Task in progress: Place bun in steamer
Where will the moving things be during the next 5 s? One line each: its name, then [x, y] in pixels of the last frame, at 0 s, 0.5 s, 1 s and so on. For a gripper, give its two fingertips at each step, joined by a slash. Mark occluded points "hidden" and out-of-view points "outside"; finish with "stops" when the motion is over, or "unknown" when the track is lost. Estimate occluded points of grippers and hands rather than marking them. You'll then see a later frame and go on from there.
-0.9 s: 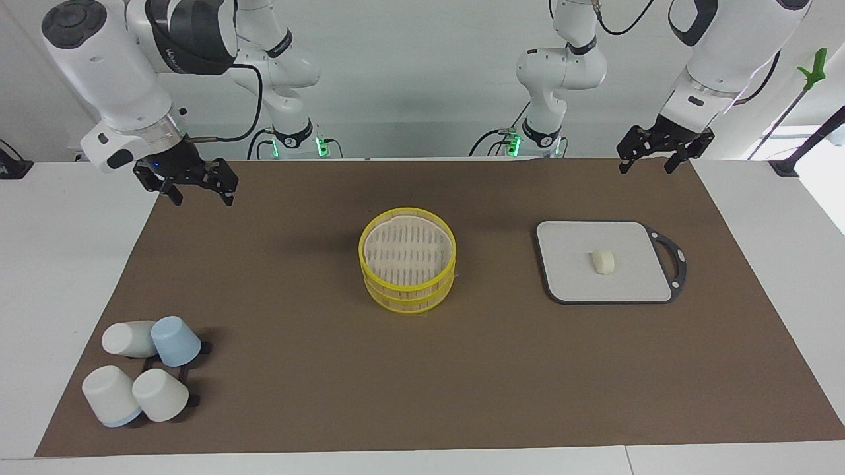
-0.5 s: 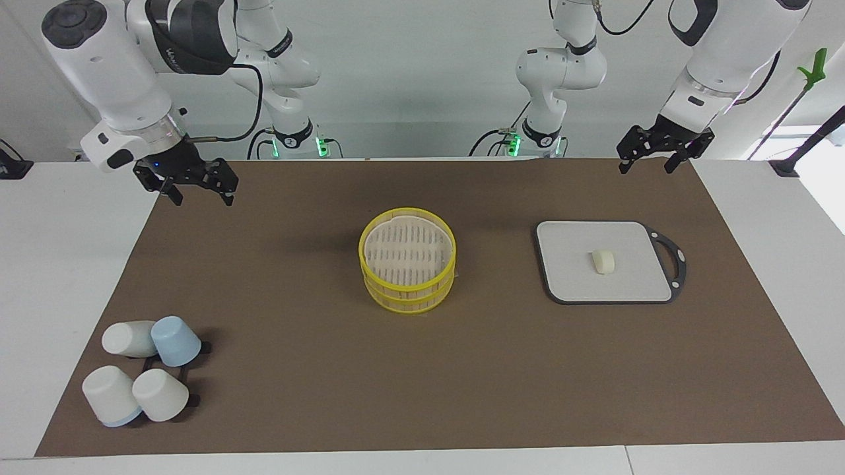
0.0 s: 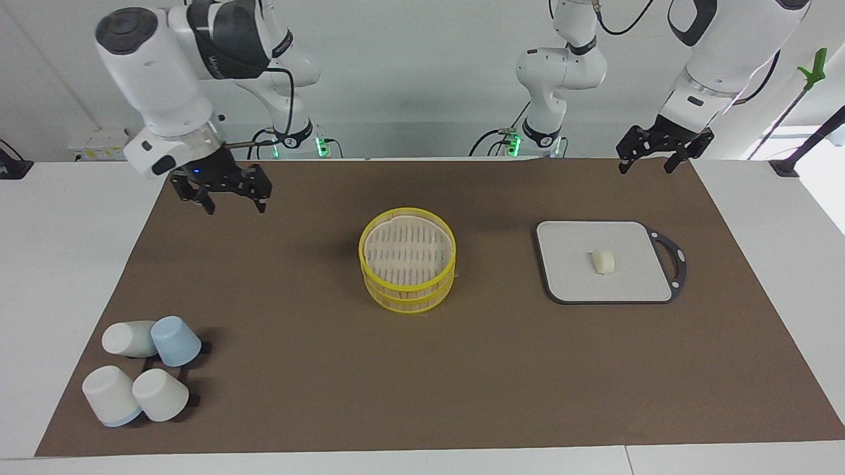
yellow-rimmed bamboo steamer lid: [408, 251] [408, 251] [408, 251] [408, 251] [405, 252] [367, 262] [263, 283] [220, 293] [207, 294] [231, 290] [277, 277]
small white bun: [603, 261] [603, 261] [603, 261] [603, 262] [603, 262] [595, 258] [537, 255] [438, 257] [411, 265] stops
robot's left gripper: [624, 172]/[666, 171] [596, 224]/[632, 225] [583, 254]/[617, 255] [587, 262]/[609, 263] [596, 261]/[604, 262] [596, 255]/[604, 255] [497, 252]/[505, 250] [405, 254]/[414, 253] [399, 269]/[414, 267] [397, 266]/[431, 261] [502, 238]/[539, 229]
robot's right gripper: [249, 216]/[295, 215] [403, 220]/[444, 223] [441, 238]/[479, 240] [443, 248]/[479, 249] [450, 252]/[465, 253] [413, 263]/[416, 263] [296, 276]/[300, 276] [274, 279]/[279, 279] [266, 280]/[270, 280] [278, 280]/[282, 280] [360, 266]/[364, 266]

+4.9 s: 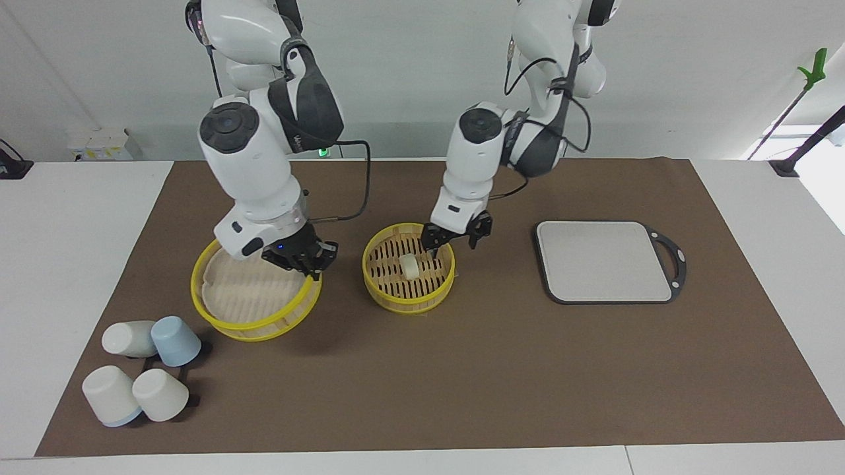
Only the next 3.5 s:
yellow-rimmed bamboo steamer lid: [256, 285] [390, 235] [405, 247] stops
robot's left gripper: [481, 244]/[518, 235] [597, 206]/[636, 202] [624, 175]/[665, 173] [628, 173]/[672, 172] stops
robot's right gripper: [343, 270]/[347, 270] [443, 235]/[446, 235] [449, 252]/[452, 252] [453, 255]/[457, 255] [448, 256]/[456, 256] [384, 249]/[425, 249] [243, 227]/[291, 223] [198, 199]/[245, 200]

